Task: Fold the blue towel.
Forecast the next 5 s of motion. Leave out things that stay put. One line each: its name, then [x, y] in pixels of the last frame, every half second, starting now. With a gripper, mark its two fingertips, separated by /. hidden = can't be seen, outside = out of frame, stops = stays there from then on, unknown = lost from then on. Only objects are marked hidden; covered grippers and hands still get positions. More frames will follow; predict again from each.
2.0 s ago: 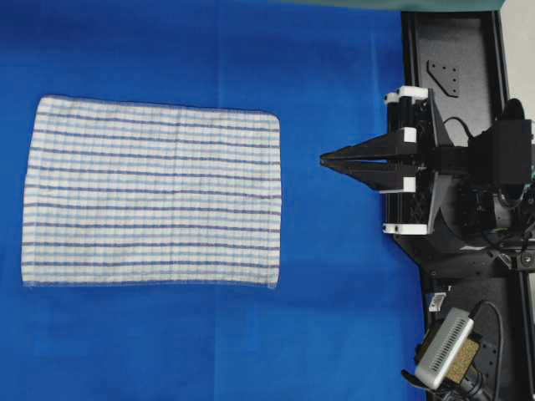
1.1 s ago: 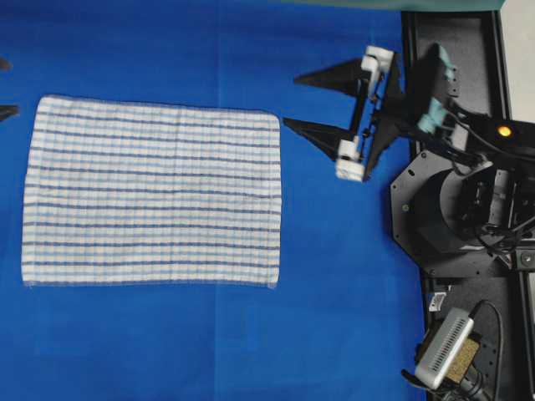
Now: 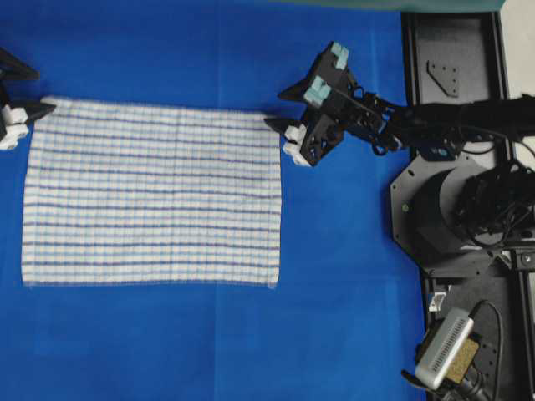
blue-and-white striped towel: [153, 193] [153, 193] [153, 192] [153, 192] [152, 208] [150, 230] [150, 233] stops
left gripper: [39, 75]/[56, 107] [45, 86]/[55, 107] [51, 97]/[55, 106] [53, 104]/[53, 106] [46, 158]/[46, 162] [32, 243]/[32, 246] [36, 252]/[36, 256] [42, 242]/[40, 268] [49, 187]/[50, 226] [53, 182]/[56, 216] [54, 197]/[55, 201]
right gripper: [278, 95]/[264, 120] [273, 99]/[264, 116] [268, 104]/[265, 112] [268, 108]/[268, 111] [274, 154]/[274, 157] [273, 215]/[273, 218] [269, 230]/[269, 234] [267, 230]/[266, 253] [271, 186]/[267, 220] [270, 174]/[263, 206] [261, 195]/[261, 200]

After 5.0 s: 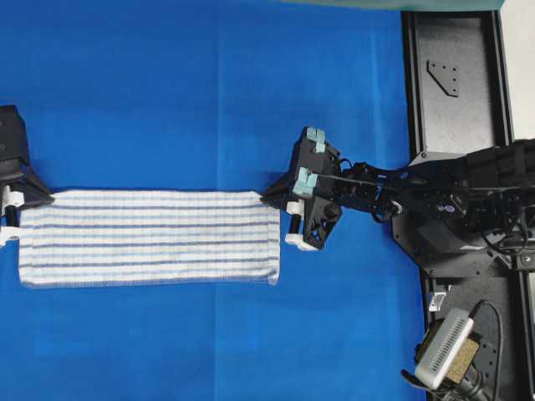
blue-and-white striped towel: [150, 237] [150, 237] [155, 222] [158, 201] [160, 181] [170, 153] [206, 143] [206, 148] [185, 160] [174, 166] [170, 166]
left gripper: [54, 198]/[54, 200] [56, 199]/[56, 201] [57, 195]/[57, 198] [61, 207]/[61, 212] [103, 235]/[103, 241] [165, 244]/[165, 250] [228, 243]/[228, 247] [217, 242]/[217, 246] [182, 229]/[186, 240] [161, 218]/[171, 242] [139, 194]/[151, 223]
right gripper: [261, 196]/[261, 200] [259, 196]/[259, 199] [265, 195]/[265, 199] [262, 161]/[262, 165] [231, 98]/[231, 102] [200, 46]/[200, 49] [211, 32]/[211, 35] [200, 33]/[200, 37] [171, 44]/[171, 48] [157, 52]/[156, 59] [172, 45]/[165, 80]

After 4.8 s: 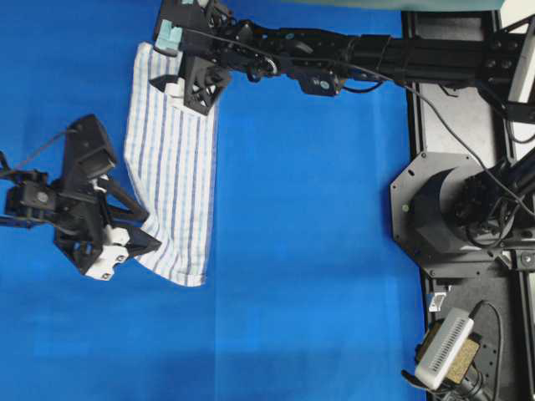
blue-and-white striped towel: [171, 165] [168, 168] [168, 168] [168, 168] [168, 169] [168, 169] [168, 168] [167, 168] [167, 168] [166, 178] [164, 204]
left gripper: [149, 216]/[161, 244] [123, 157]/[133, 187] [115, 91]/[126, 124] [120, 63]/[133, 95] [124, 36]/[139, 65] [134, 27]/[149, 53] [146, 39]/[155, 55] [153, 51]/[153, 55] [148, 53]/[148, 56] [145, 88]/[145, 91] [136, 174]/[136, 178]
right gripper: [155, 46]/[150, 81] [202, 43]/[192, 79] [250, 62]/[238, 97] [245, 49]/[231, 81] [240, 37]/[224, 66] [231, 37]/[214, 63] [219, 50]/[208, 67] [207, 61]/[206, 64] [209, 60]/[208, 64] [209, 90]/[208, 93] [206, 160]/[206, 164]

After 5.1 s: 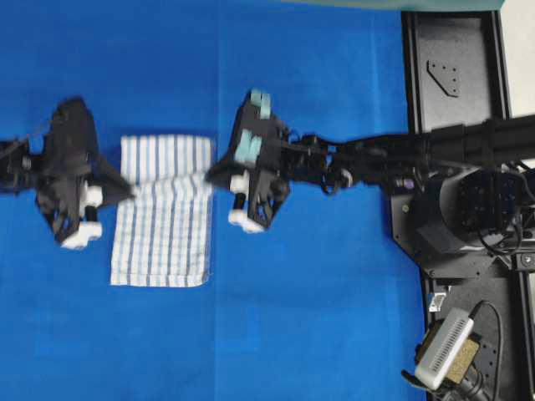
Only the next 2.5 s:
blue-and-white striped towel: [164, 209] [162, 221] stops
left gripper: [135, 192]/[135, 196] [130, 242]/[130, 246] [130, 243]/[130, 248] [108, 232]/[105, 246] [71, 211]/[64, 241] [34, 190]/[23, 235]
right gripper: [206, 175]/[206, 179] [200, 226]/[200, 231] [199, 231]/[199, 236] [217, 219]/[217, 231] [248, 193]/[249, 220] [279, 167]/[281, 209]

